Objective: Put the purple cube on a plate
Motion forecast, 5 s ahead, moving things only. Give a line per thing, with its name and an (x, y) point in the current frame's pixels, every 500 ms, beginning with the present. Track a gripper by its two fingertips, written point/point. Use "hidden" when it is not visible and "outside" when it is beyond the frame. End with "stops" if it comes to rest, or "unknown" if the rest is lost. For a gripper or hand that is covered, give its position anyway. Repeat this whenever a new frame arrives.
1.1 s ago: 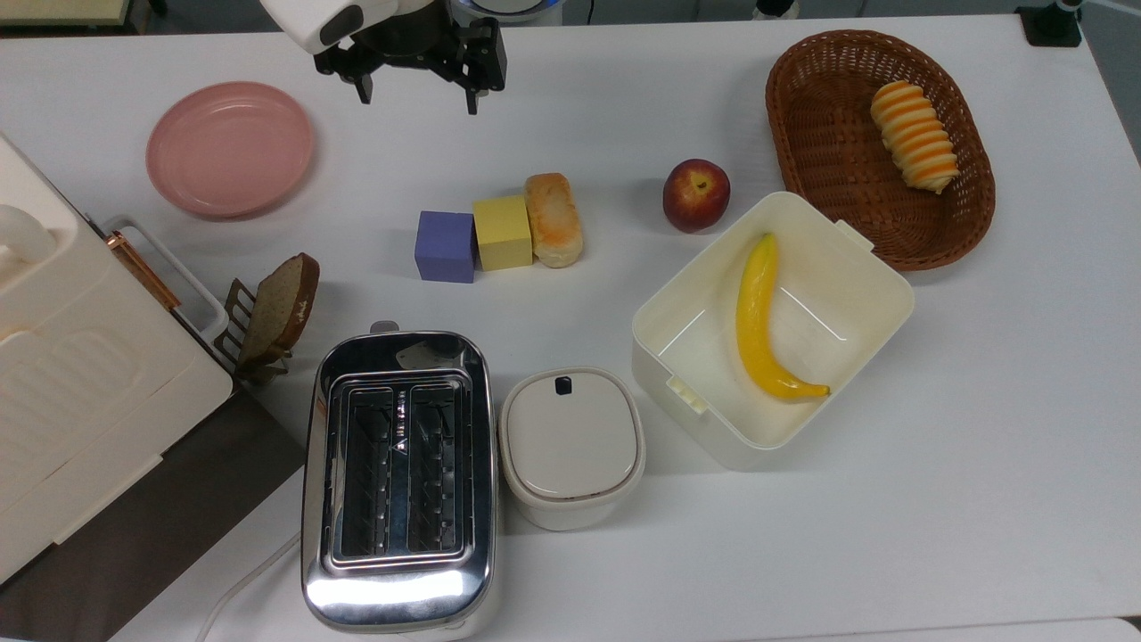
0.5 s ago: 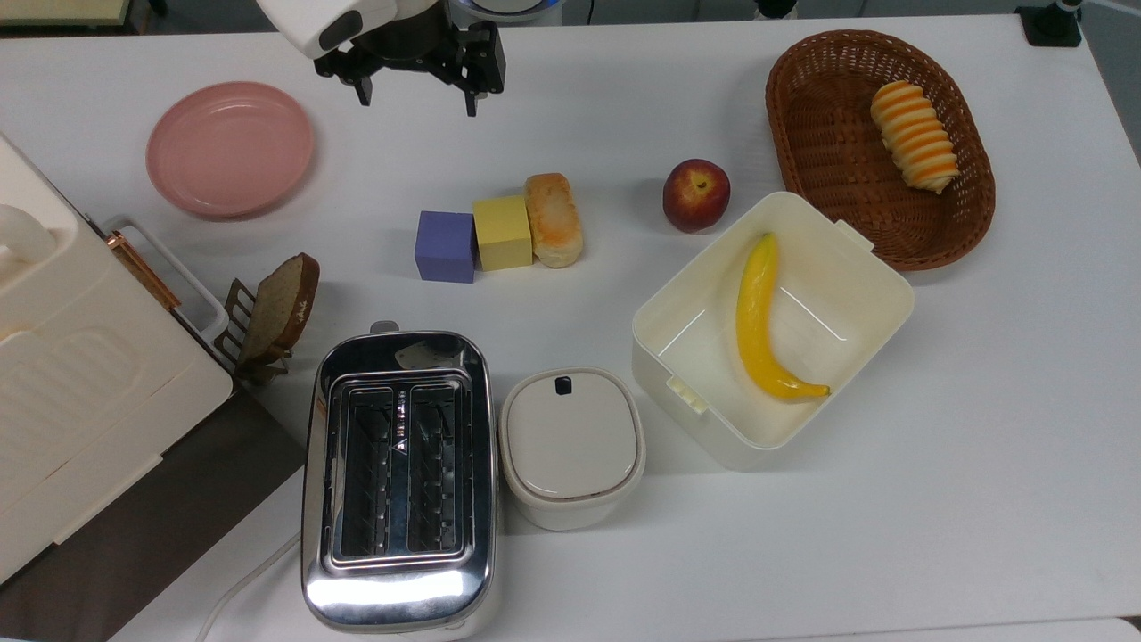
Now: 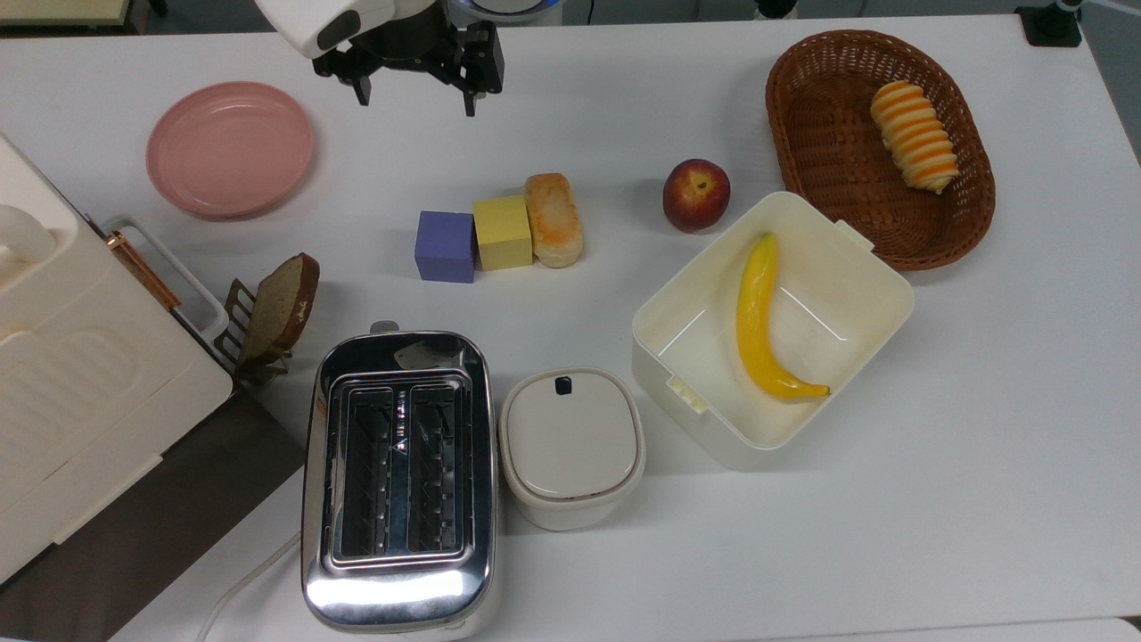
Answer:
purple cube: (446, 246) (446, 246) (446, 246) (447, 247) (456, 251) (441, 245) (419, 235) (419, 235) (418, 234) (396, 219) (291, 153)
gripper: (370, 96)/(466, 105) (358, 96)/(453, 107) (349, 155)/(436, 161) (378, 211)/(457, 220) (426, 250)/(501, 260) (418, 255)/(459, 262) (334, 201)/(364, 204) (316, 187)/(392, 203) (379, 226)/(452, 245) (375, 227)/(430, 239) (258, 149)/(303, 154)

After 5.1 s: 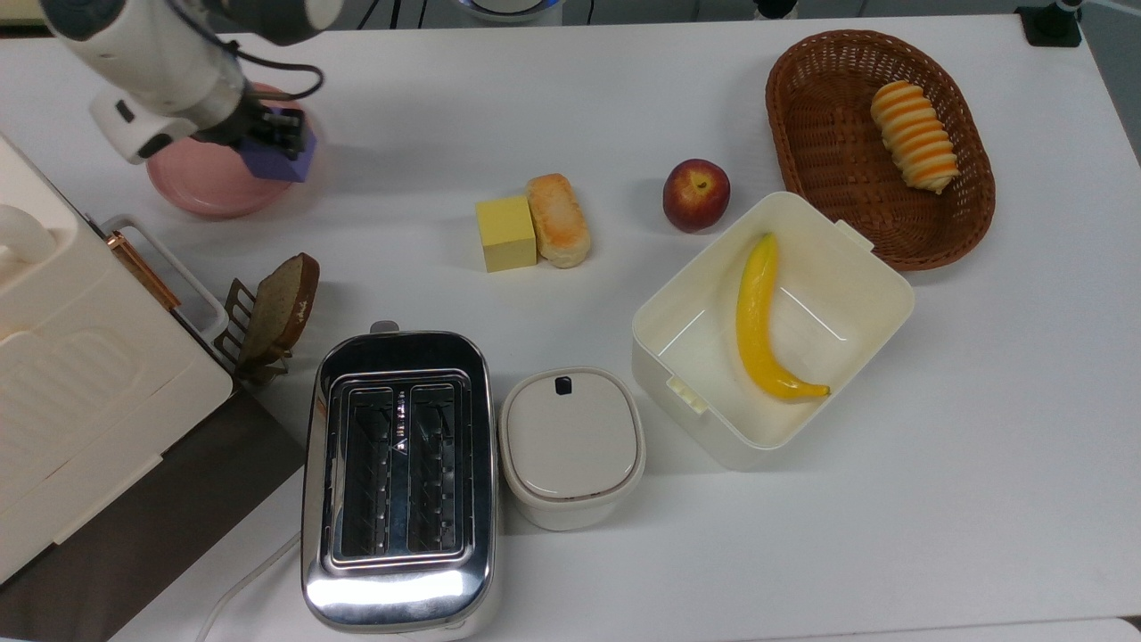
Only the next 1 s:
purple cube: (278, 144) (245, 164) (244, 164)
gripper: (250, 148)/(295, 152) (194, 152)/(263, 159) (239, 163)/(318, 174)

